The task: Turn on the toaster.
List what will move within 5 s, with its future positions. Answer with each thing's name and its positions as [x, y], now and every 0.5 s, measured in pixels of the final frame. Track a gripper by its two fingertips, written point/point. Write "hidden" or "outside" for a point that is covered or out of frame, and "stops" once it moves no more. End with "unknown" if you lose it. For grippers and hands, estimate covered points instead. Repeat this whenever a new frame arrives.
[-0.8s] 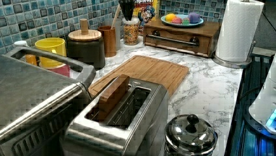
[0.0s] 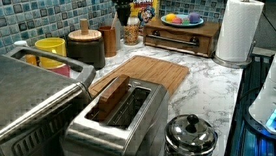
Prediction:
brown wooden block: [113, 99] [113, 99] [113, 99] [113, 99] [113, 99] [113, 99] [113, 99] [113, 103] [112, 106] [112, 107] [110, 113]
black robot gripper: [123, 25]/[125, 25] [126, 41]/[129, 41] [137, 55]/[138, 54] [136, 54]/[137, 54] [132, 59]/[133, 58] [132, 62]/[133, 61] [138, 69]/[140, 68] [147, 83]/[149, 82] [151, 92]/[152, 91] [149, 93]/[150, 91] [146, 100]/[148, 99]

